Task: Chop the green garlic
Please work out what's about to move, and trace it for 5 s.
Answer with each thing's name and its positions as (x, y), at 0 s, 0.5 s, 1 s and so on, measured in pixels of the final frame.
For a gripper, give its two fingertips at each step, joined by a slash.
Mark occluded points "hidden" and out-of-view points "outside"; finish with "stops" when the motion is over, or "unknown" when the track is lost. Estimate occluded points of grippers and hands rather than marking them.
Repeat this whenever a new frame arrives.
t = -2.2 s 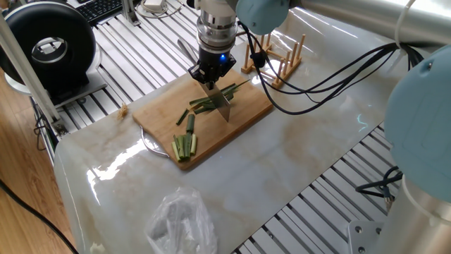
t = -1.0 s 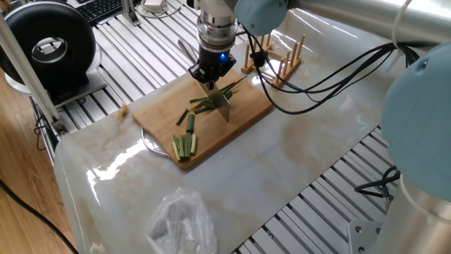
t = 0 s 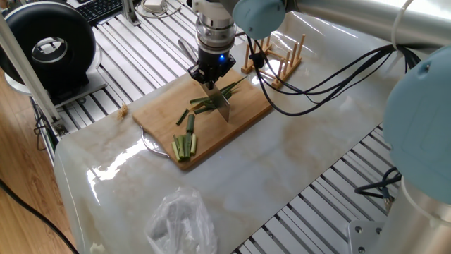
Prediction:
steel kitchen knife: (211, 89) (212, 85) (213, 84) (213, 85) (214, 86) (215, 88) (216, 87) (216, 87) (219, 89) stops

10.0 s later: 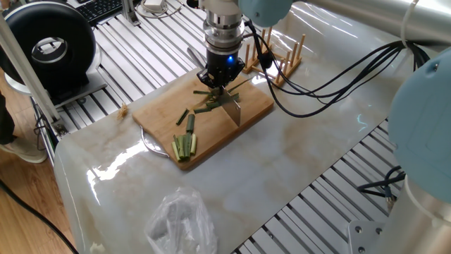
gripper: (220, 93)/(221, 93) (219, 92)/(219, 92) (217, 91)/(217, 91) (217, 89)/(217, 88) (217, 86)/(217, 86) (217, 85)/(217, 85) (216, 85)/(216, 85) (216, 86)/(217, 86) (217, 89)/(218, 89) (219, 92)/(219, 92) (219, 95)/(220, 95)

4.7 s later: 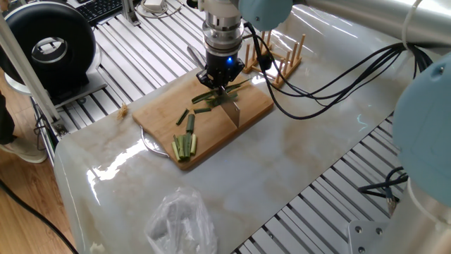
steel kitchen knife: (220, 93) (220, 93) (221, 93) (219, 91) (218, 89) (218, 89) (216, 86) (216, 81) (216, 79) stops
gripper: (219, 93)/(219, 93) (220, 94)/(220, 94) (219, 92)/(219, 92) (218, 91)/(218, 91) (216, 89)/(216, 89) (215, 87)/(216, 87) (215, 86)/(215, 86) (215, 83)/(216, 83) (214, 79)/(215, 79) stops

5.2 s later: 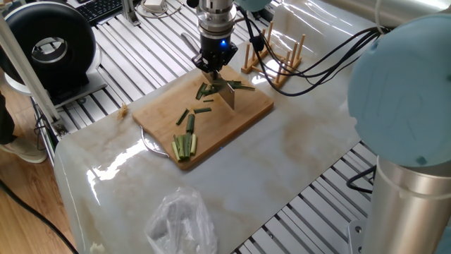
steel kitchen knife: (215, 77) (214, 77) (215, 78) (216, 79) (217, 82) (219, 84) (220, 86) stops
gripper: (213, 78)/(214, 77) (212, 78)/(213, 77) (213, 78)/(214, 78) (214, 81)/(214, 81) (216, 83)/(216, 82) (216, 85)/(217, 85) stops

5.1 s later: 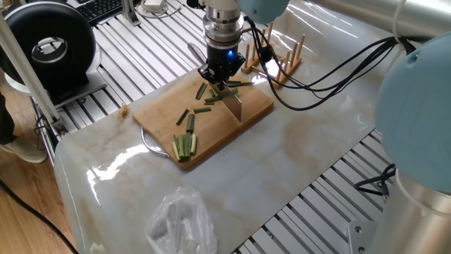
steel kitchen knife: (221, 89) (218, 85) (215, 83) (214, 82) (213, 81) (213, 81) (214, 81) (215, 82) (217, 85) (219, 87) (221, 90)

